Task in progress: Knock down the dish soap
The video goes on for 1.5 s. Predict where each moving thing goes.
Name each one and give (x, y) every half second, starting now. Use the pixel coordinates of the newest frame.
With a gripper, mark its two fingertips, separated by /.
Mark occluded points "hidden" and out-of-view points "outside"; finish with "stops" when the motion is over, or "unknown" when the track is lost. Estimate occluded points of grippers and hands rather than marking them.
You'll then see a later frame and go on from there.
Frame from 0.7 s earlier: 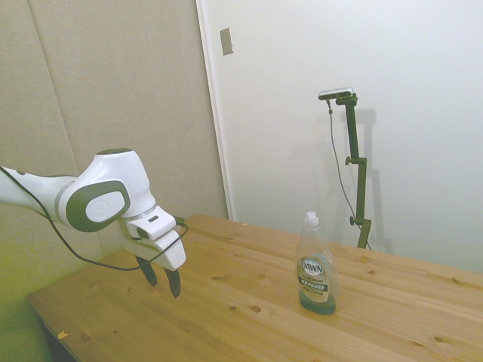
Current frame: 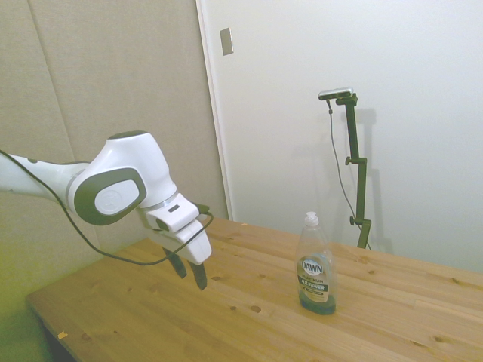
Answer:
gripper: (204, 284)/(184, 272) (250, 282)/(237, 276) (293, 278)/(290, 277) (315, 264)/(315, 264)

